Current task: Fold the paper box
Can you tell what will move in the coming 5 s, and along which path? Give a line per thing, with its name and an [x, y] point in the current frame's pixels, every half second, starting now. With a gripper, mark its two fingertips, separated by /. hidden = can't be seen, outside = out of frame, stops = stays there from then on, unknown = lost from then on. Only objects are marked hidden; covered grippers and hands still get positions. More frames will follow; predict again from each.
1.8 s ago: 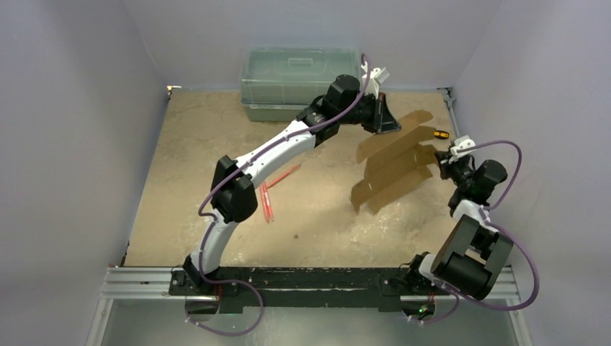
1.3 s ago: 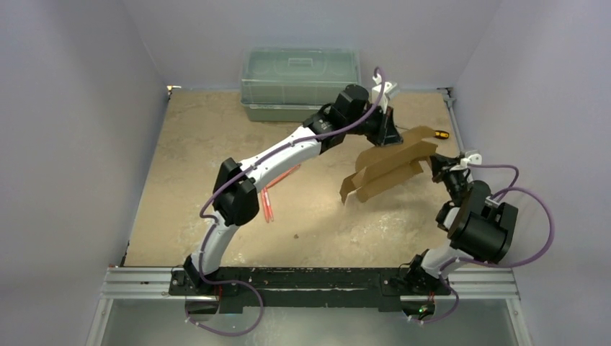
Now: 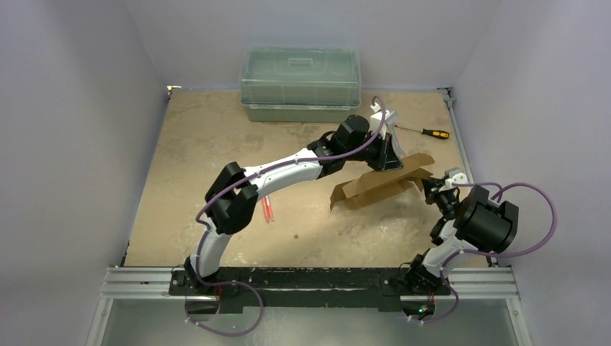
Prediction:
robot's left gripper: [402, 165]/[402, 165] [401, 160]/[401, 160] [401, 159]/[402, 159] [401, 162]/[402, 162] [401, 165]/[402, 165] [401, 169]/[402, 170] [401, 171]/[401, 171] [401, 171]/[402, 171] [404, 174]/[405, 174] stops
robot's right gripper: [423, 174]/[423, 174] [421, 175]/[421, 175] [416, 178]/[416, 177] [410, 180]/[412, 178] [408, 180]/[411, 178] [407, 184]/[411, 179] [409, 186]/[417, 178] [412, 183]/[421, 175] [406, 181]/[415, 171] [404, 180]/[413, 171] [401, 182]/[410, 173]

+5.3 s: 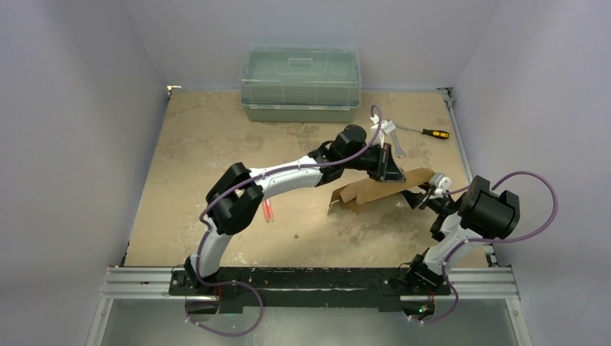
brown cardboard box: [380, 188] [381, 187] [379, 188] [378, 191] [381, 197] [383, 203] [383, 206] [378, 206] stops
robot's left gripper: [405, 179]/[405, 179] [405, 178]/[405, 178] [403, 176]/[404, 176] [398, 172]/[399, 172] [395, 167]/[395, 167] [378, 159]/[383, 158] [335, 150]/[352, 157] [332, 194]/[344, 197] [346, 195]/[357, 198] [348, 193]/[359, 196] [353, 193]/[362, 196]
robot's right gripper: [399, 186]/[408, 176] [401, 183]/[408, 175] [400, 183]/[406, 176] [400, 180]/[404, 176] [406, 166]/[407, 165] [405, 172]/[405, 172] [405, 187]/[406, 187] [398, 187]/[398, 187] [392, 185]/[395, 181] [395, 189]/[404, 178] [411, 201]/[415, 197]

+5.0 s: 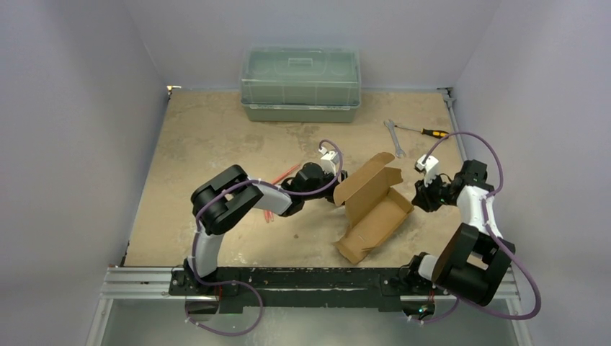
brown cardboard box: [373, 207] [378, 213] [382, 218] [375, 215] [369, 213] [377, 214] [381, 214] [382, 213] [381, 211] [380, 210] [379, 202]
robot's left gripper: [353, 193]/[362, 196] [360, 190]/[368, 192] [369, 198]/[376, 201] [365, 195]/[372, 197] [360, 191]/[367, 192] [368, 184]/[375, 185] [374, 185]/[380, 186] [374, 184]/[381, 185] [373, 185]/[380, 186] [369, 177]/[376, 178] [376, 181]/[382, 182]
robot's right gripper: [412, 201]/[415, 198] [419, 217]/[419, 217] [406, 204]/[406, 204] [407, 201]/[408, 200] [394, 198]/[403, 177] [389, 194]/[394, 180] [392, 194]/[398, 179] [396, 201]/[400, 192] [395, 197]/[399, 190] [397, 198]/[401, 190] [404, 198]/[406, 193]

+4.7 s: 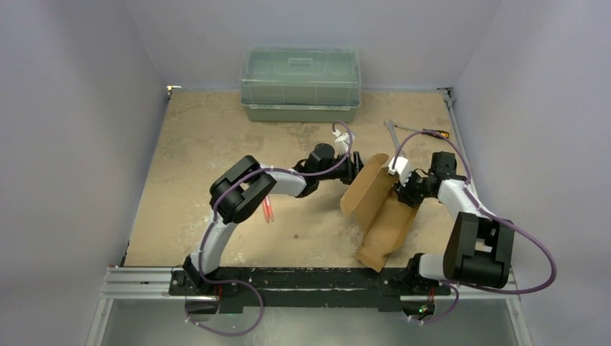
brown cardboard box: [380, 209] [377, 196] [375, 182] [372, 168] [361, 165] [349, 162] [343, 161] [343, 162] [343, 163] [344, 169] [347, 177]
robot's left gripper: [370, 178]/[377, 179] [383, 181]/[387, 182] [386, 184]/[390, 185] [320, 144]/[334, 144] [304, 200]/[318, 200] [297, 203]/[305, 202] [299, 202]/[306, 201] [281, 196]/[296, 192] [279, 202]/[292, 198] [283, 201]/[293, 198] [290, 205]/[296, 204]
robot's right gripper: [398, 199]/[402, 191] [404, 198]/[406, 195] [399, 194]/[399, 194] [398, 166]/[399, 166] [383, 171]/[389, 169] [378, 192]/[384, 169] [368, 180]/[363, 153] [351, 170]/[345, 151] [350, 174]/[346, 162] [352, 185]/[352, 183] [350, 205]/[350, 204]

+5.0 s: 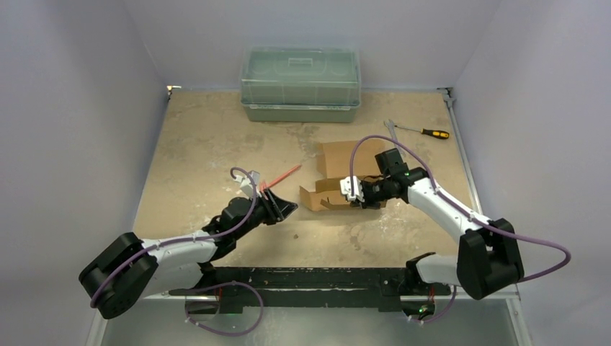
robot's left gripper: [290, 205]/[296, 204] [292, 193]/[297, 193] [306, 198]/[307, 198] [324, 199]/[324, 199] [337, 190]/[338, 190] [326, 192]/[327, 192] [296, 197]/[306, 198] [298, 206]/[302, 206] [306, 203]/[307, 203] [313, 198]/[314, 198] [326, 199]/[326, 199]
robot's right gripper: [350, 205]/[350, 205] [348, 219]/[348, 219] [348, 220]/[348, 220] [347, 220]/[347, 220] [346, 219]/[346, 219] stops

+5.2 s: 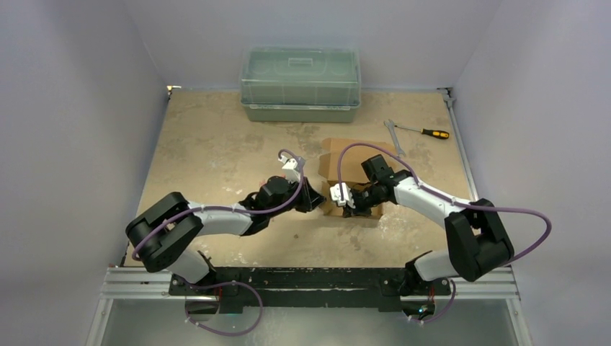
robot's left gripper: [324, 198]/[326, 198] [318, 200]/[325, 202] [304, 197]/[313, 197] [309, 194]/[313, 195] [294, 188]/[299, 187] [282, 203]/[289, 201] [297, 204]/[298, 204] [305, 197]/[305, 196] [310, 198]/[310, 198] [311, 202]/[313, 201] [313, 200]/[316, 199]

